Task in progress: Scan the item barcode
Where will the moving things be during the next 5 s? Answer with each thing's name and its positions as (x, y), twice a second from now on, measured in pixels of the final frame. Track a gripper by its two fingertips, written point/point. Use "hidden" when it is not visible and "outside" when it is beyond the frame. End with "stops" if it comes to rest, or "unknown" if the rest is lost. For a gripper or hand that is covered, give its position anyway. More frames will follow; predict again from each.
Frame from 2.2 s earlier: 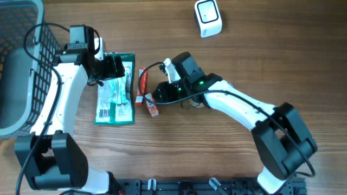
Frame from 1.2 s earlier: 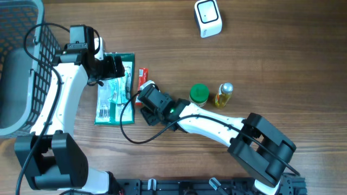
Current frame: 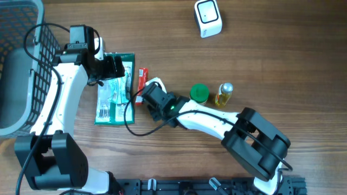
robot's right gripper: (156, 103)/(160, 102) (150, 93)/(169, 84) (236, 78)/(262, 83) (219, 83)/(245, 88) (224, 76)/(252, 84) (216, 86)/(241, 94) (220, 89)/(238, 95) (220, 88)/(238, 93) (218, 89)/(238, 91) (220, 88)/(235, 90) (223, 90)/(233, 92)

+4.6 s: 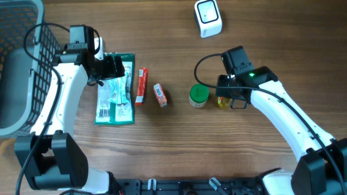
yellow bottle with silver cap: (225, 97) (225, 97) (211, 95) (203, 110) (194, 125) (190, 134) (202, 116) (214, 98) (221, 67) hidden hidden
robot's right gripper: (220, 88)/(234, 90) (225, 88)/(235, 89) (218, 84)/(224, 85) (204, 112)/(207, 113) (197, 118)/(200, 118) (191, 125)/(194, 125) (191, 124)/(194, 124) (202, 103)/(210, 103) (219, 52)/(230, 51) (210, 4)/outside outside

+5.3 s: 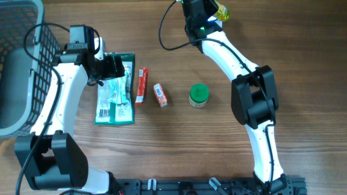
yellow bottle with silver cap: (216, 10) (215, 6) (216, 10) (243, 36) (270, 61) (297, 87) (298, 89) (298, 91) hidden hidden (299, 92)
robot's right gripper: (203, 2)/outside outside outside (282, 21)/(293, 23) (307, 33)/(318, 38) (311, 68)/(322, 73) (296, 74)/(321, 88) (304, 53)/(336, 66) (222, 85)/(247, 89) (228, 105)/(238, 108) (193, 95)/(220, 93)

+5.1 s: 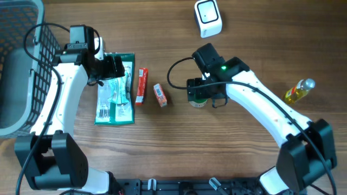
white jar with green lid: (199, 95) (199, 95) (200, 96) (203, 96) (200, 103) (194, 111) (189, 120) (185, 125) (182, 129) stops
robot's right gripper: (192, 94)/(218, 92) (188, 91)/(214, 89) (192, 95)/(215, 93) (195, 95)/(215, 93) (196, 98)/(215, 96) (196, 97)/(213, 96) (178, 117)/(194, 121) (173, 125)/(189, 135) (170, 126)/(185, 138) stops

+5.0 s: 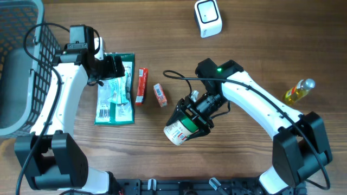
white jar with green lid: (181, 130) (181, 122) (204, 99) hidden (215, 16) (208, 8) (209, 9) (210, 9) (229, 60) (238, 89) (241, 91)
robot's right gripper: (169, 126)/(183, 139) (171, 118)/(186, 127) (196, 96)/(213, 98) (192, 83)/(209, 77) (205, 23)/(224, 19) outside (201, 4)/outside (200, 2)/outside (222, 55)/(241, 52) (231, 90)/(248, 89) (230, 78)/(257, 76)

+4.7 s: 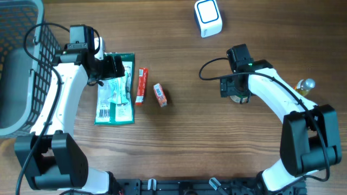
white jar with green lid: (241, 92) (241, 91) (252, 94) (264, 96) (273, 98) stops
robot's right gripper: (227, 91)/(253, 89) (219, 64)/(236, 63) (220, 87)/(220, 87) (255, 92)/(257, 92) (233, 90)/(240, 91) (161, 96)/(173, 91) (156, 99)/(166, 94) (174, 91)/(177, 90) (203, 86)/(206, 86) (203, 95)/(211, 93) (189, 97)/(199, 94)

